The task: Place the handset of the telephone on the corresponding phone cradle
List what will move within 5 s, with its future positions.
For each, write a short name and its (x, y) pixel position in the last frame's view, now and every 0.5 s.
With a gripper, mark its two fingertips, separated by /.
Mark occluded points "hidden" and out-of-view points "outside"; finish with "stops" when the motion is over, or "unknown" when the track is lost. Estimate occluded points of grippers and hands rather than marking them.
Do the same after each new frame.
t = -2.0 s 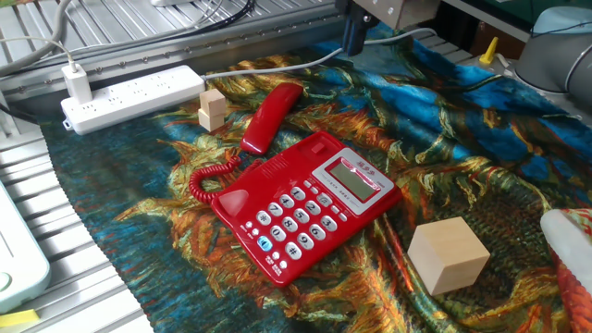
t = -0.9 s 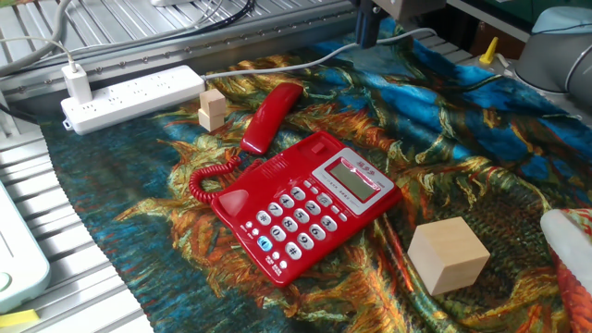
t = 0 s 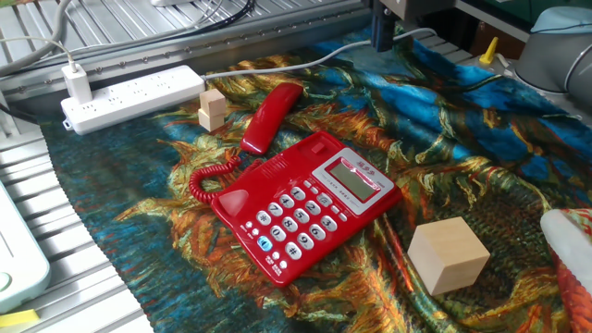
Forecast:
gripper: (388, 33)/(385, 30) (387, 32)/(383, 29) (372, 34)/(368, 31) (351, 37)/(348, 34) (352, 40)/(348, 37) (354, 39)/(350, 37) (330, 19)/(325, 17) outside outside outside outside

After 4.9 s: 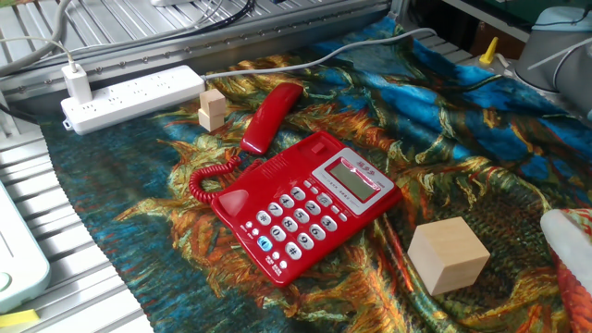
gripper: outside outside outside outside outside (261, 4)/(247, 1) (276, 13)/(247, 7) (283, 20)/(256, 14) (284, 34)/(258, 27) stops

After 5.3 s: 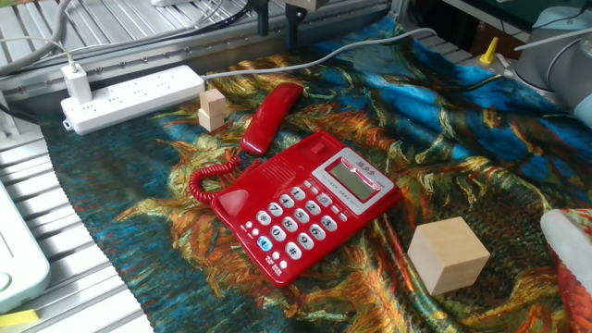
gripper: (290, 37)/(265, 29) (303, 39)/(278, 34) (306, 39)/(281, 35) (298, 51)/(271, 45) (281, 66)/(254, 59) (272, 76)/(246, 69) (272, 85)/(247, 78) (274, 96)/(250, 89) (280, 96)/(255, 88) (290, 96)/(253, 86) (290, 98)/(254, 88)

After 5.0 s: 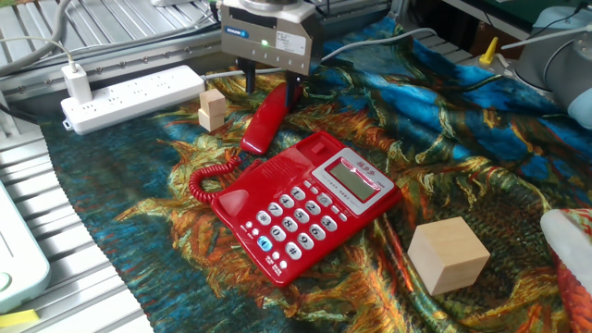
red telephone handset: (271, 117) (271, 117) (271, 117) (271, 117) (270, 117) (267, 115) (266, 112) (266, 107) (266, 105) (266, 100) (266, 95)
gripper: (290, 98)/(254, 89) (290, 108)/(254, 97) (289, 114)/(254, 104) (288, 119)/(253, 108) (272, 115)/(269, 114) (273, 115)/(270, 113) (273, 112)/(270, 111) (274, 107)/(270, 105) (274, 104)/(271, 102) (274, 99)/(270, 98) (273, 91)/(270, 90)

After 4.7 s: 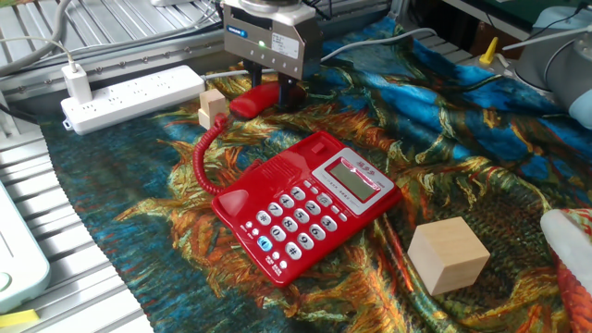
red telephone handset: (266, 98) (266, 93) (265, 88) (265, 84) (265, 77) (265, 65) (267, 54) (268, 54) (262, 58) (255, 67) (253, 71)
gripper: (273, 95)/(270, 94) (273, 88)/(269, 87) (272, 84)/(269, 83) (272, 80)/(268, 79) (272, 73)/(269, 72) (271, 59)/(268, 58) (273, 49)/(269, 48) (274, 50)/(270, 48) (266, 55)/(262, 53) (259, 67)/(256, 65) (258, 69)/(255, 67)

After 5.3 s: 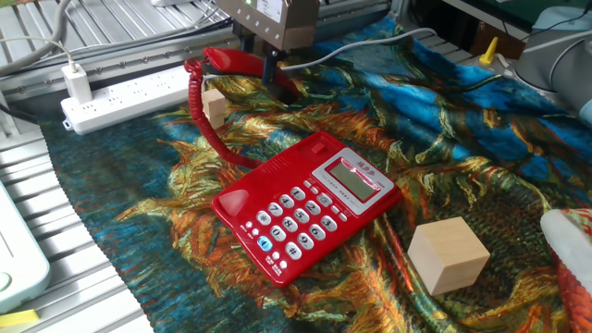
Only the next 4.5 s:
red telephone handset: (253, 71) (260, 70) (264, 70) stops
gripper: (258, 68)/(256, 66) (267, 67)/(265, 65) (275, 68)/(273, 66) (270, 68)/(268, 66) stops

